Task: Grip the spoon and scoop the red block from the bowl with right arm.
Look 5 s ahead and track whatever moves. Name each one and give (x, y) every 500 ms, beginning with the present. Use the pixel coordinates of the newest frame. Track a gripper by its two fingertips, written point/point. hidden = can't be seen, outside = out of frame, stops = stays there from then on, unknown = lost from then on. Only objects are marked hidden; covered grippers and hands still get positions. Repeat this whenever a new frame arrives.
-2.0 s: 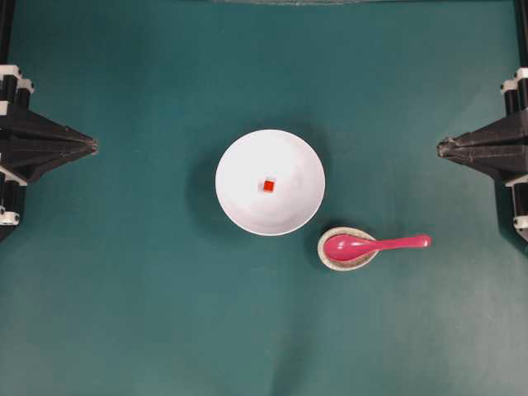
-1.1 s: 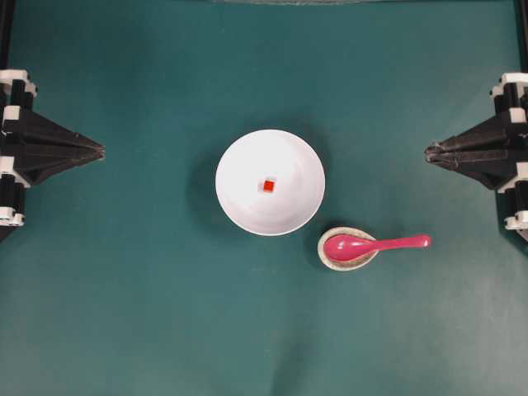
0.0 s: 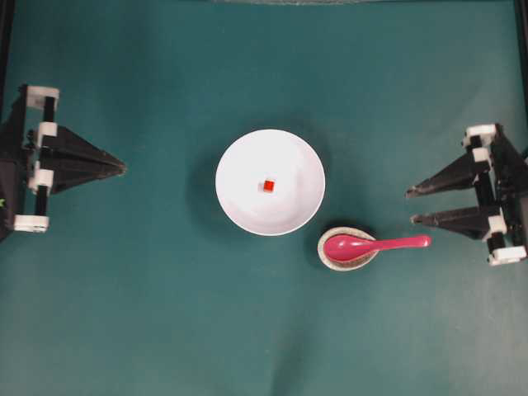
pink spoon: (371, 246) (371, 246) (371, 246) (371, 246) (371, 246) (371, 245) (369, 243) (372, 245) (374, 243) (368, 212) (360, 166)
robot's right gripper: (418, 230)/(410, 181) (423, 242)/(415, 198) (417, 250)/(410, 208) (403, 260)/(397, 219) (401, 260)/(396, 220) (400, 259)/(395, 220) (399, 251)/(395, 223) (400, 254)/(396, 226) (407, 254)/(402, 225) (403, 227)/(400, 197) (397, 180)/(399, 150)

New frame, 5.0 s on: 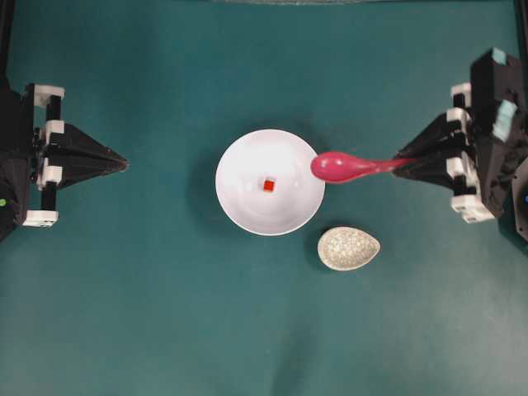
pink spoon: (361, 167) (342, 160) (314, 167) (308, 176) (298, 181) (278, 182) (269, 182) (265, 181) (269, 180) (275, 178) (282, 180)
small red block: (269, 186) (269, 186) (269, 186) (269, 186) (266, 185) (247, 185) (237, 185) (237, 184) (242, 183) (246, 181) (254, 182)
robot's right gripper: (397, 181)/(399, 151) (376, 169)/(381, 140) (341, 170)/(347, 142) (332, 175)/(338, 148) (319, 184)/(324, 157) (296, 186)/(300, 159) (290, 185)/(295, 159) (286, 185)/(291, 158) (291, 184)/(296, 157) (297, 189)/(301, 162) (312, 188)/(317, 161)

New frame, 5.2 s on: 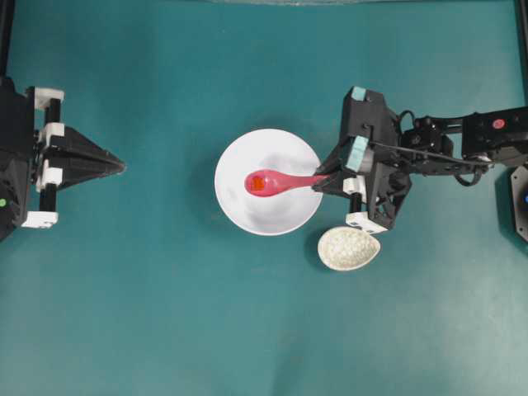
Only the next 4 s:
pink spoon: (285, 182) (286, 183) (285, 181) (285, 177) (285, 172) (287, 165) (289, 159) (291, 155) (291, 153)
small red block: (257, 183) (258, 185) (256, 183) (256, 177) (254, 172) (257, 165) (259, 159) (260, 155) (261, 153)
robot's right gripper: (315, 194)/(319, 166) (316, 195)/(320, 168) (314, 194)/(319, 167) (316, 190)/(321, 163) (316, 185)/(321, 158) (324, 170)/(329, 143) stops

